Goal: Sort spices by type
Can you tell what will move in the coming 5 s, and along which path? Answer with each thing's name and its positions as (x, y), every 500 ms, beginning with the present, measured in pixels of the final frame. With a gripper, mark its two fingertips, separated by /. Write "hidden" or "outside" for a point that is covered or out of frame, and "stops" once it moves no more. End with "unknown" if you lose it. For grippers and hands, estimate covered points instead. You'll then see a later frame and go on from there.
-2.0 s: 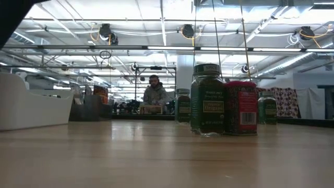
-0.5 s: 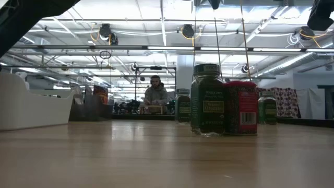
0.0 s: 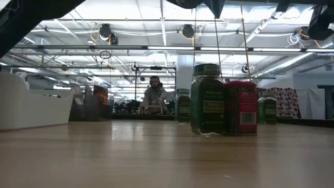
orange spice packet: hidden hidden hidden hidden hidden hidden hidden hidden (310, 25) (241, 12) (161, 6)

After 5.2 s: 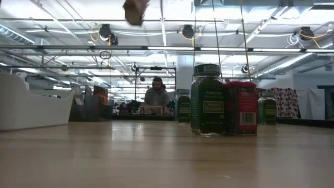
orange spice packet: (136, 7) (85, 43) (91, 64) (102, 84) (100, 88) (97, 91) (96, 96) (96, 101) stops
robot's left gripper: outside (88, 26)/(88, 26) (92, 47)/(92, 47) (103, 67)/(103, 67) (104, 76)/(104, 76) (102, 72)/(102, 72) (100, 79)/(100, 79) (98, 88)/(98, 88) (97, 89)/(103, 88) (97, 74)/(107, 71) (125, 54)/(131, 44)
robot's right gripper: outside outside (150, 27)/(150, 28) (155, 41)/(155, 41) (159, 44)/(159, 44) (160, 46)/(160, 46) (159, 45)/(160, 45) (159, 45)/(159, 45) (159, 45)/(159, 46) (160, 47)/(160, 47) (180, 48)/(180, 49)

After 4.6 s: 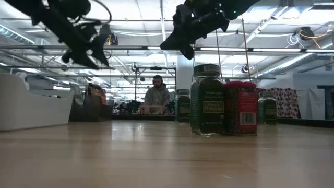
green-labelled glass spice jar: (183, 106) (183, 106) (183, 106) (183, 106) (183, 106) (183, 106) (183, 106) (183, 106) (183, 102) (184, 93) (157, 55)
robot's left gripper: (100, 69)/(110, 65) (131, 58)/(138, 47) (171, 60)/(177, 52) (182, 78)/(187, 74) (186, 85)/(191, 83) (183, 86)/(191, 85) (184, 93)/(193, 93) (184, 93)/(192, 93) (184, 96)/(189, 95) (186, 84)/(191, 83) (158, 48)/(163, 43)
robot's right gripper: (161, 46)/(161, 47) (186, 50)/(186, 51) (206, 49)/(206, 49) (212, 51)/(212, 51) (214, 58)/(214, 58) (213, 57)/(213, 57) (209, 56)/(209, 56) (204, 63)/(204, 63) (204, 63)/(204, 63) (204, 63)/(204, 63) (201, 59)/(201, 60)

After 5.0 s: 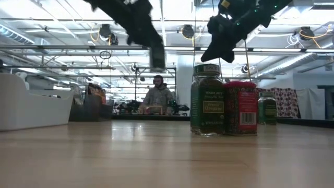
green-labelled glass spice jar: (157, 55) (104, 46) (81, 59) (58, 73) (55, 87) (56, 95) (56, 97) (55, 98) stops
robot's left gripper: (158, 48)/(163, 43) (110, 39)/(113, 32) (73, 55)/(80, 50) (61, 63)/(72, 60) (56, 78)/(70, 77) (58, 85)/(73, 86) (56, 86)/(71, 87) (53, 84)/(74, 85) (73, 54)/(90, 51) (133, 14)/outside outside
robot's right gripper: (201, 59)/(201, 60) (193, 47)/(193, 47) (190, 40)/(190, 41) (190, 40)/(190, 41) (190, 40)/(190, 41) (190, 40)/(190, 41) (190, 40)/(190, 41) (190, 40)/(190, 41) (190, 40)/(190, 40) (202, 20)/(202, 20) outside

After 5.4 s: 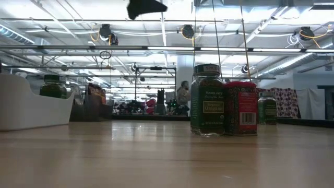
robot's left gripper: (168, 9)/outside (182, 13)/outside (182, 13)/outside (182, 14)/outside (182, 15)/outside (181, 20)/outside (180, 21)/(185, 2) (179, 24)/(184, 4) (155, 59)/(160, 47) (157, 57)/(162, 44) (158, 57)/(162, 44)
robot's right gripper: outside outside outside outside outside outside outside (271, 52)/(272, 57) (245, 85)/(246, 87) (234, 93)/(234, 95) (231, 94)/(232, 96)

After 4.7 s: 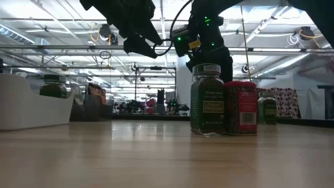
green-labelled glass spice jar: hidden hidden hidden hidden hidden hidden hidden (228, 76) (197, 55) (132, 37) (78, 42)
robot's left gripper: (157, 57)/(162, 44) (158, 57)/(163, 44) (161, 53)/(166, 39) (197, 59)/(206, 52) (222, 77)/(234, 75) (228, 87)/(240, 86) (228, 92)/(240, 91) (230, 87)/(238, 85) (209, 41)/(216, 33) (142, 26)/(148, 18) (79, 40)/(86, 33)
robot's right gripper: (231, 94)/(232, 96) (230, 92)/(231, 95) (222, 59)/(224, 63) (238, 21)/(244, 31) (251, 24)/(258, 34) (253, 23)/(258, 34) (254, 23)/(260, 34) (254, 23)/(260, 34) (252, 23)/(257, 34) (240, 18)/(243, 30) (233, 15)/(238, 27)

